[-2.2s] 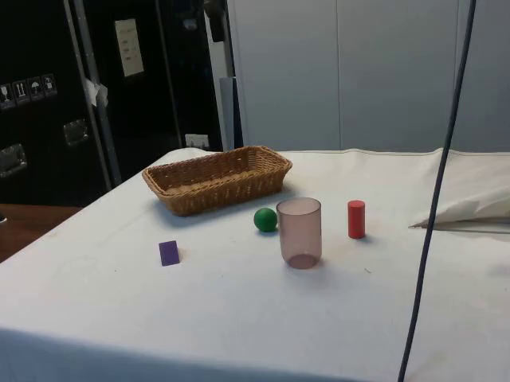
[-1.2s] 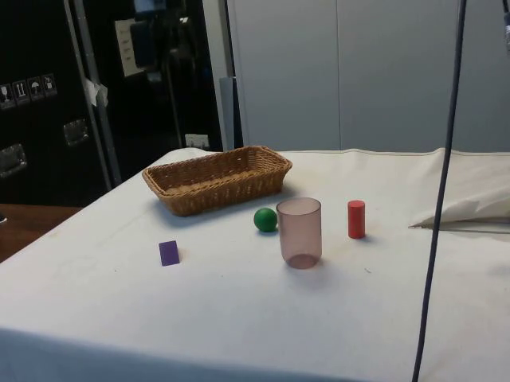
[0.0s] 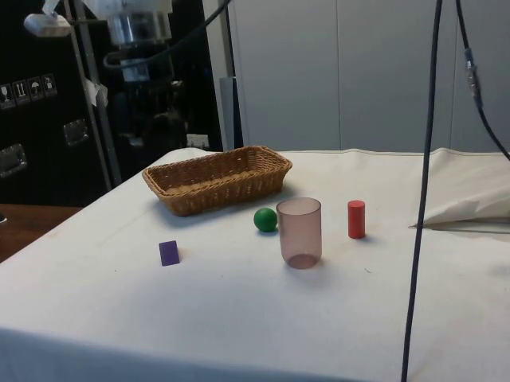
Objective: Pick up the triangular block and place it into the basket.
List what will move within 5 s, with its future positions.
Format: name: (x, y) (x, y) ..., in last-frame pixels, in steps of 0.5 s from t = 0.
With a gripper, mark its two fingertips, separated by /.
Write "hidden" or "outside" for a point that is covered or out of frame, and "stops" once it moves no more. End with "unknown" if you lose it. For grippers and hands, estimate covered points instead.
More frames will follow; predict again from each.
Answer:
purple triangular block: (169, 253) (169, 253) (169, 253) (169, 253) (169, 253) (169, 253) (169, 253) (169, 253) (169, 253) (169, 254) (164, 235)
black two-finger robot gripper: (143, 159)/(182, 145) (139, 183)/(179, 166) (143, 208)/(185, 190) (146, 230)/(189, 211) (146, 242)/(191, 222) (145, 248)/(192, 228) (143, 252)/(191, 231) (144, 257)/(193, 236) (143, 260)/(192, 239) (154, 260)/(179, 248) (152, 240)/(171, 232)

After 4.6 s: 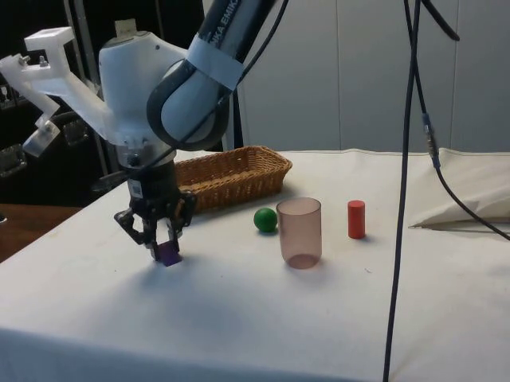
purple triangular block: (169, 254) (162, 230) (157, 205) (158, 177) (162, 152) (174, 139) (192, 140) (209, 154) (219, 171) (226, 177) (228, 178)
black two-finger robot gripper: (157, 259)/(176, 251) (150, 236)/(170, 227) (145, 211)/(165, 202) (146, 181)/(165, 174) (151, 156)/(170, 149) (163, 144)/(181, 137) (182, 145)/(199, 138) (200, 160)/(216, 153) (209, 177)/(224, 170) (205, 185)/(233, 175) (198, 176)/(233, 165)

